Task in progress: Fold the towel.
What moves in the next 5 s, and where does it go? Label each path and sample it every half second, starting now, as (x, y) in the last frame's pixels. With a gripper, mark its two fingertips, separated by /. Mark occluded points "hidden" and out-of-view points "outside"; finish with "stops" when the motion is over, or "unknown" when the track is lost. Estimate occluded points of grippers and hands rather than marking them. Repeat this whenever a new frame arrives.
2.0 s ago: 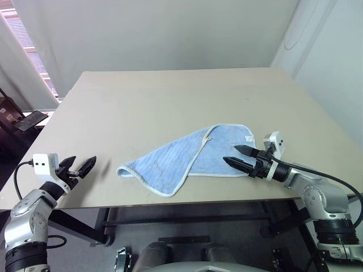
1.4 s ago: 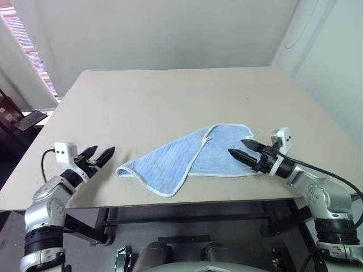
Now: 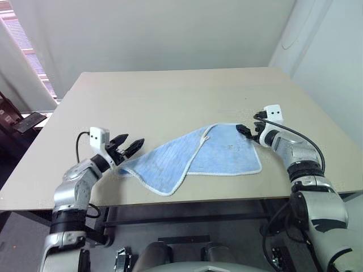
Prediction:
left gripper: (128, 134)/(144, 139) (136, 131)/(151, 136) (129, 136)/(145, 141) (124, 139)/(140, 145) (124, 137)/(139, 143) stops
right gripper: (236, 125)/(254, 123) (229, 134)/(243, 130) (231, 133)/(235, 131) (234, 129)/(236, 129) (237, 147)/(238, 146) (240, 159)/(241, 157) (242, 158)/(243, 157) (242, 154)/(243, 152) (241, 158)/(243, 156) (239, 159)/(240, 158) (241, 153)/(242, 152)

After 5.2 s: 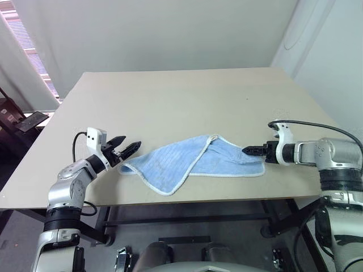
light blue towel: (191, 163) (191, 163) (191, 163) (191, 163) (198, 157) (201, 136) (200, 127) (199, 122) (199, 119) (200, 119) (206, 121)
left gripper: (126, 136)/(141, 142) (126, 137)/(141, 143) (125, 138)/(141, 144) (125, 139)/(141, 144) (129, 140)/(143, 147) (146, 153)/(157, 165) (158, 161)/(168, 176) (169, 167)/(178, 186) (175, 169)/(185, 189) (176, 177)/(179, 182) (160, 164)/(161, 165)
right gripper: (242, 151)/(243, 150) (245, 152)/(247, 151) (251, 151)/(252, 150) (251, 153)/(253, 152) (254, 131)/(255, 130) (245, 86)/(246, 85) (240, 71)/(242, 70) (238, 64)/(240, 63) (235, 60)/(237, 58) (236, 60)/(238, 59) (239, 68)/(241, 67)

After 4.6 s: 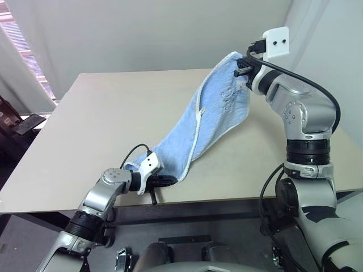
light blue towel: (200, 119) (208, 121) (192, 97) (200, 92) (192, 137) (187, 159) (185, 165) (184, 167) (184, 167) (185, 167) (186, 165)
left gripper: (176, 179)/(178, 181) (156, 160)/(157, 162) (122, 75)/(123, 77) (134, 76)/(136, 78) (116, 130)/(117, 133) (106, 172)/(107, 174) (111, 165)/(111, 166) (119, 176)/(120, 185) (124, 185)/(126, 199) (125, 188)/(126, 195) (118, 182)/(119, 184)
right gripper: (237, 61)/(238, 60) (240, 70)/(242, 69) (263, 64)/(265, 63) (265, 66)/(267, 65) (255, 122)/(258, 120) (264, 170)/(267, 168) (265, 160)/(267, 157) (259, 157)/(262, 155) (254, 157)/(257, 154) (255, 157)/(257, 155) (260, 157)/(262, 156)

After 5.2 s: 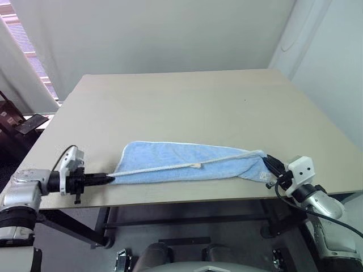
light blue towel: (187, 163) (195, 156) (193, 154) (191, 154) (189, 154) (189, 154) (189, 155) (189, 155) (190, 154) (191, 154) (212, 160)
left gripper: (114, 177)/(115, 180) (132, 139)/(132, 141) (131, 137)/(132, 139) (129, 137)/(130, 140) (126, 137)/(134, 142) (139, 138)/(146, 150) (153, 144)/(159, 159) (159, 147)/(164, 162) (158, 148)/(164, 163) (157, 147)/(164, 162) (154, 146)/(161, 160)
right gripper: (263, 158)/(265, 156) (264, 142)/(267, 141) (255, 141)/(258, 139) (249, 142)/(252, 140) (244, 142)/(250, 139) (259, 141)/(260, 138) (254, 169)/(253, 159) (248, 173)/(246, 157) (252, 167)/(250, 146) (252, 154)/(250, 151) (278, 168)/(276, 165)

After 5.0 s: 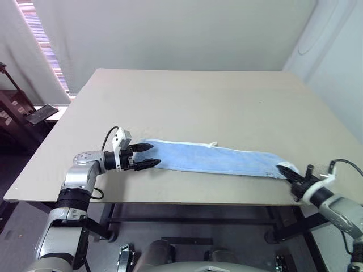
light blue towel: (212, 160) (224, 164) (221, 162) (207, 163) (205, 163) stops
left gripper: (154, 146)/(161, 160) (154, 147)/(161, 161) (155, 148)/(162, 162) (157, 149)/(164, 163) (157, 149)/(164, 163) (188, 137)/(193, 150) (217, 161)/(217, 164) (216, 165)/(216, 167) (198, 154)/(200, 157) (148, 137)/(155, 147) (154, 159)/(144, 168)
right gripper: (278, 168)/(276, 165) (285, 165)/(283, 163) (256, 156)/(255, 154) (216, 165)/(219, 162) (204, 166)/(216, 157) (224, 147)/(235, 139) (233, 152)/(236, 149) (227, 157)/(228, 155) (221, 151)/(222, 149) (217, 142)/(218, 140) (215, 143)/(216, 142)

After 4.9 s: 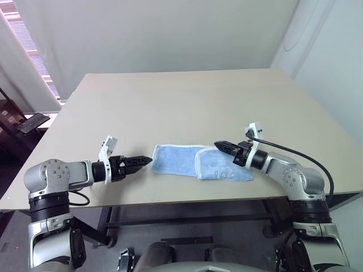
light blue towel: (201, 163) (203, 163) (208, 163) (208, 164) (201, 163) (194, 163) (203, 162) (210, 163) (221, 164) (219, 163) (218, 163)
left gripper: (153, 159)/(142, 167) (158, 159)/(148, 169) (169, 157)/(159, 169) (175, 157)/(167, 168) (164, 163)/(161, 168) (159, 163)/(157, 165) (180, 154)/(179, 155) (205, 168)/(204, 169) (222, 173)/(221, 174) (221, 157)/(223, 167) (220, 142)/(225, 159)
right gripper: (214, 143)/(216, 142) (217, 142)/(218, 140) (221, 140)/(222, 139) (223, 140)/(224, 139) (225, 140)/(226, 139) (228, 141)/(229, 140) (234, 143)/(235, 142) (247, 146)/(248, 145) (254, 150)/(255, 149) (253, 148)/(254, 147) (252, 147)/(253, 145)

